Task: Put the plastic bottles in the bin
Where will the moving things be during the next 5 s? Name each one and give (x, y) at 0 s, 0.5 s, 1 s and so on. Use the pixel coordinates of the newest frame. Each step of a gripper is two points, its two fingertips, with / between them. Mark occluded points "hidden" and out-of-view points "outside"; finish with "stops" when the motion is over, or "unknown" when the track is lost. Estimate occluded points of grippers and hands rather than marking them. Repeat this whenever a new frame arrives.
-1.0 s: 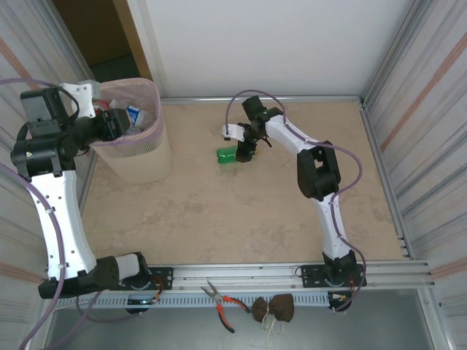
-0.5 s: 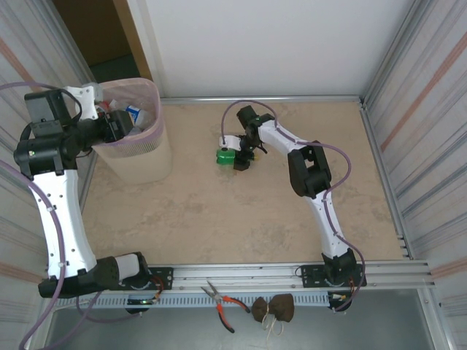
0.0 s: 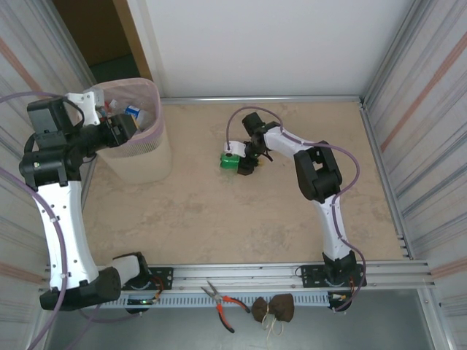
green plastic bottle: (239, 161) (242, 154) (241, 141) (244, 137) (244, 136) (244, 136) (215, 119) (185, 102) (126, 85) (124, 86) (128, 91)
robot's left gripper: (124, 123)/(135, 121) (143, 120)/(154, 119) (193, 126)/(210, 129) (214, 130)/(235, 135) (227, 129)/(243, 133) (234, 131)/(246, 134) (231, 128)/(242, 131) (177, 101)/(190, 100) (108, 84)/(122, 79) (102, 87)/(111, 78) (108, 85)/(117, 75)
robot's right gripper: (238, 171)/(239, 159) (239, 165)/(242, 151) (237, 154)/(244, 140) (238, 150)/(245, 134) (237, 148)/(245, 132) (237, 149)/(244, 132) (236, 152)/(247, 129) (245, 154)/(257, 128) (248, 157)/(261, 131) stops

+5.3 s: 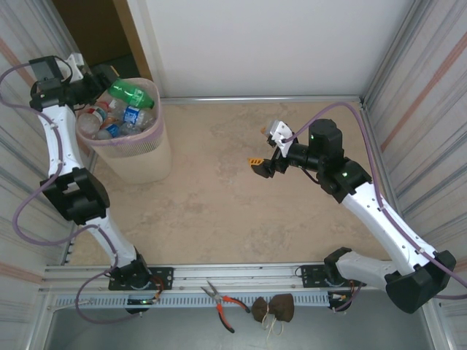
green plastic bottle: (131, 93) (133, 93) (134, 96) (139, 100) (143, 104) (147, 107) (147, 107) (147, 107) (147, 107) (147, 106) (148, 102)
cream bin with pink rim: (127, 131) (127, 131) (127, 131) (130, 131) (134, 131) (136, 131) (136, 131) (136, 131) (136, 131) (137, 130) (138, 125)
robot's left gripper: (105, 87)/(117, 75) (103, 78)/(113, 70) (124, 76)/(129, 72) (136, 82)/(142, 79) (135, 85)/(140, 82) (131, 82)/(138, 78) (120, 92)/(130, 89) (112, 148)/(133, 142) (123, 190)/(146, 178) (136, 183)/(161, 182) (147, 168)/(171, 171)
robot's right gripper: (249, 158)/(262, 132) (249, 158)/(262, 132) (249, 158)/(262, 133) (250, 158)/(263, 132) (251, 157)/(264, 132) (254, 157)/(268, 131) (263, 154)/(280, 131) (280, 161)/(302, 144) (313, 165)/(341, 164) (321, 168)/(347, 172) (318, 163)/(342, 168)

